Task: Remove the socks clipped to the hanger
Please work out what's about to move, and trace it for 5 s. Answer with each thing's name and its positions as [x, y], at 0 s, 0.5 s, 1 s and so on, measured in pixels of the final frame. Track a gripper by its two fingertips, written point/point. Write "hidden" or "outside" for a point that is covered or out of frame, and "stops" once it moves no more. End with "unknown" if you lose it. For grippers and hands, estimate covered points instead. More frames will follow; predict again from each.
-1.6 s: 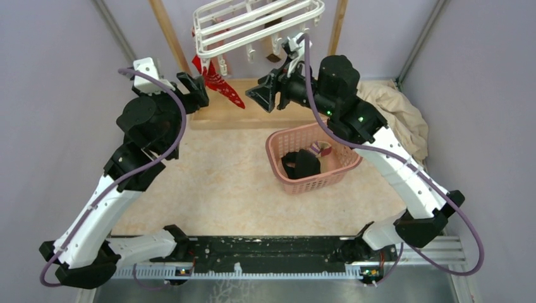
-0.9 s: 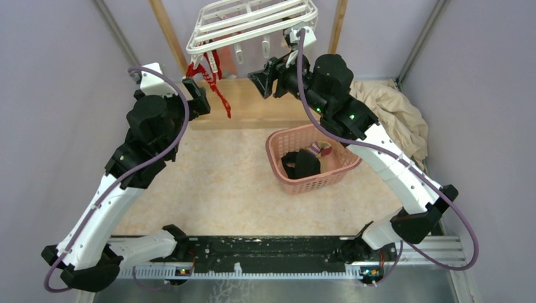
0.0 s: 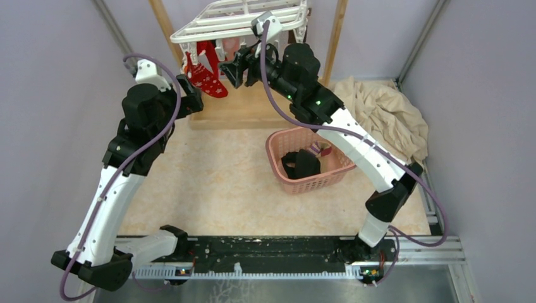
white clip hanger: [243, 18] [244, 18] [245, 18] [247, 18] [253, 19] [254, 20] [252, 23] [250, 24] [246, 23] stops
red snowflake sock: [206, 79] [208, 82] [209, 84] [205, 83] [215, 88] [217, 88] [211, 89] [220, 95] [223, 96] [224, 94] [220, 96]
red Santa sock: [208, 57] [212, 58] [215, 59] [215, 60] [209, 59] [205, 59] [207, 50] [200, 44] [193, 50] stops
brown and tan sock: [291, 37] [291, 35] [291, 32] [291, 31] [272, 42] [271, 49] [275, 34] hidden [248, 27] [253, 25] [253, 27]
pink sock: [231, 52] [231, 52] [232, 52] [232, 56] [229, 59] [227, 58] [225, 41] [219, 31] [209, 24] [200, 20] [201, 20]
robot's left gripper: [171, 97]/[198, 90] [175, 99]/[202, 93] [175, 99]/[202, 94] [177, 99]/[204, 94] [178, 99]/[204, 94] [179, 100]/[206, 95] [180, 100]/[206, 96] [181, 101]/[207, 97] [182, 101]/[208, 98] [182, 101]/[208, 98] [187, 95]/[213, 92]
robot's right gripper: [218, 65]/[233, 54] [202, 52]/[217, 43] [219, 54]/[225, 51] [249, 45]/[255, 43] [249, 50]/[264, 43] [242, 50]/[260, 38] [222, 38]/[243, 26] [231, 40]/[252, 30] [259, 36]/[280, 28] [278, 28]/[300, 22] [290, 25]/[312, 20]

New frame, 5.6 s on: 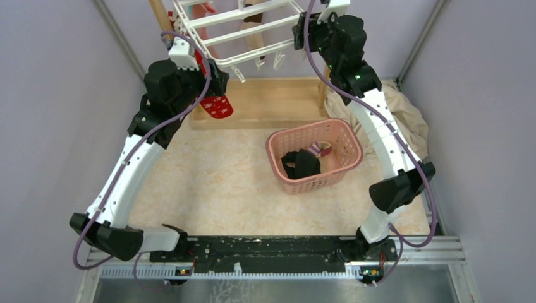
white clip hanger: [243, 21] [249, 18] [253, 16] [252, 16] stops
red snowflake sock: [214, 99] [226, 95] [239, 92] [255, 93] [260, 91] [264, 95] [265, 98] [264, 99] [263, 99] stops
red Santa sock: [193, 49] [204, 54] [210, 61] [207, 81] [218, 82] [218, 82] [215, 82] [213, 82] [212, 80] stops
brown and tan sock: [253, 30] [263, 38] [266, 39] [236, 24] [242, 29] [235, 25] [237, 27] [231, 29] stops
pink sock: [201, 20] [211, 28] [217, 33] hidden [213, 77] [212, 76] [213, 77] hidden [206, 71] stops
robot's left gripper: [203, 73]/[227, 74] [213, 70]/[230, 72] [229, 67]/[243, 69] [245, 65]/[258, 68] [255, 63]/[269, 67] [256, 65]/[270, 69] [252, 63]/[270, 69] [241, 64]/[263, 72] [225, 81]/[244, 88] [227, 88]/[247, 94] [229, 92]/[250, 97]
robot's right gripper: [294, 27]/[315, 24] [304, 51]/[324, 47] [311, 69]/[331, 66] [304, 79]/[323, 75] [277, 96]/[293, 86] [255, 97]/[269, 84] [257, 89]/[258, 88] [257, 90]/[257, 90] [257, 91]/[257, 91] stops

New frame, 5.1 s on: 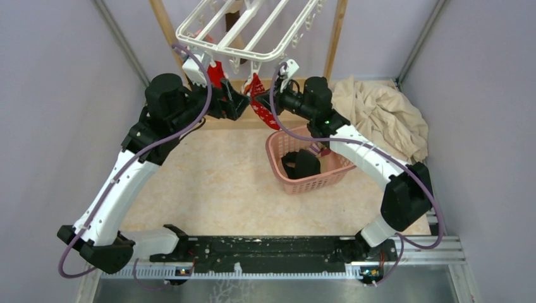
red snowflake sock: [264, 104] [265, 105] [271, 102] [270, 105] [265, 109] [263, 111] [263, 111] [263, 113] [263, 115] [272, 124] [290, 136]
robot's left gripper: [228, 92]/[251, 98] [243, 84]/[267, 89] [243, 79]/[270, 81] [238, 74]/[266, 77] [229, 77]/[256, 82] [239, 74]/[264, 76] [246, 68]/[269, 68] [250, 67]/[266, 67] [253, 66]/[260, 66] stops
robot's right gripper: [255, 97]/[255, 96] [253, 98]/[254, 98] [262, 90]/[262, 90] [259, 94]/[259, 94] [254, 99]/[254, 99] [254, 99]/[254, 99] [254, 100]/[254, 99] [255, 100]/[255, 100] [255, 102]/[256, 102] [266, 116]/[266, 115] [284, 118]/[285, 118]

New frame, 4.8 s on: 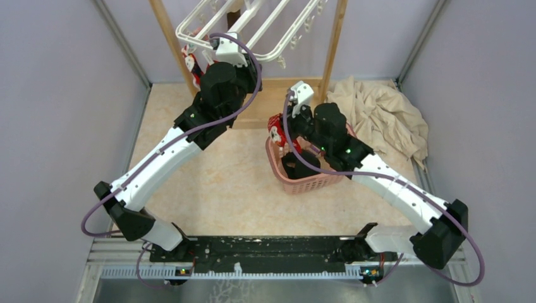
red snowflake sock: [282, 134] [306, 141] [302, 143] [298, 148] [297, 154] stops
pink sock: [199, 67] [199, 67] hidden hidden hidden [206, 80] stops
robot's left gripper: [253, 66]/[260, 65] [252, 69]/[265, 69] [250, 82]/[272, 83] [255, 92]/[279, 95] [255, 103]/[280, 108] [256, 129]/[280, 137] [266, 160]/[290, 171] [257, 156]/[280, 168] [256, 155]/[280, 167] [259, 155]/[283, 166] [234, 144]/[260, 151]
robot's right gripper: [276, 117]/[276, 117] [302, 123]/[303, 122] [300, 133]/[311, 129] [298, 138]/[323, 131] [307, 132]/[332, 127] [305, 133]/[329, 128] [297, 118]/[320, 118] [286, 109]/[307, 110] [284, 106]/[305, 107] [283, 114]/[301, 112] [284, 96]/[305, 88]

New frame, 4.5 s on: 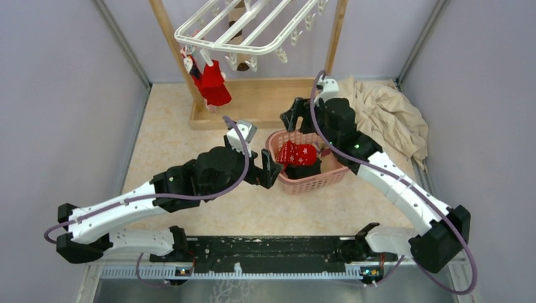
brown and tan sock: [239, 36] [236, 37] [239, 36] [237, 37] [238, 36] [238, 37] [238, 36] [238, 37] [238, 36] [241, 34] [250, 35]
robot's left gripper: [259, 155]/[283, 166] [234, 144]/[260, 150] [227, 146]/[253, 152] [237, 140]/[263, 146] [240, 144]/[265, 152] [256, 152]/[277, 162] [255, 145]/[278, 155] [254, 139]/[277, 148] [252, 139]/[275, 148] [251, 139]/[274, 148] [248, 141]/[271, 150]
robot's right gripper: [282, 115]/[301, 113] [284, 95]/[305, 86] [271, 94]/[290, 85] [259, 96]/[281, 86] [268, 98]/[296, 90] [284, 77]/[314, 72] [284, 90]/[312, 80] [274, 82]/[300, 73] [261, 81]/[284, 70] [238, 72]/[261, 59] [237, 61]/[251, 54]

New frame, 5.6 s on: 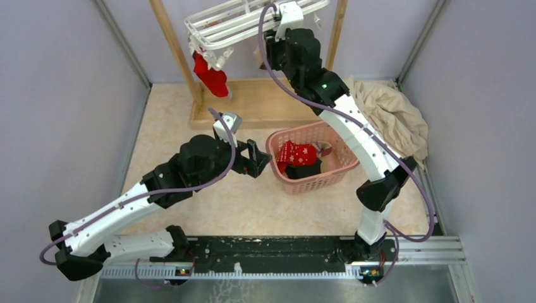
red Santa sock: [209, 73] [205, 75] [209, 85] [207, 79] [207, 81] [208, 80] [208, 80] [208, 81] [209, 81] [217, 89] [229, 90]
brown and tan sock: [264, 46] [245, 42] [226, 39] [234, 41] [235, 40] [231, 40] [230, 40] [235, 40] [234, 40] [227, 43] [207, 40]
pink sock: [215, 71] [204, 75] [202, 81] [204, 83] [202, 87] [202, 85] [202, 85] [202, 85] [202, 86] [202, 87] [197, 86]
robot's left gripper: [249, 145]/[271, 156] [251, 146]/[273, 157] [256, 144]/[279, 155] [257, 144]/[280, 154] [249, 144]/[273, 154] [232, 149]/[256, 155] stops
robot's right gripper: [267, 47]/[278, 45] [292, 41]/[302, 39] [316, 35]/[325, 35] [316, 43]/[334, 44] [283, 63]/[305, 56] [248, 87]/[268, 77] [240, 70]/[262, 62] [240, 52]/[258, 47] [244, 51]/[254, 48] [266, 43]/[272, 42] [293, 33]/[299, 33]

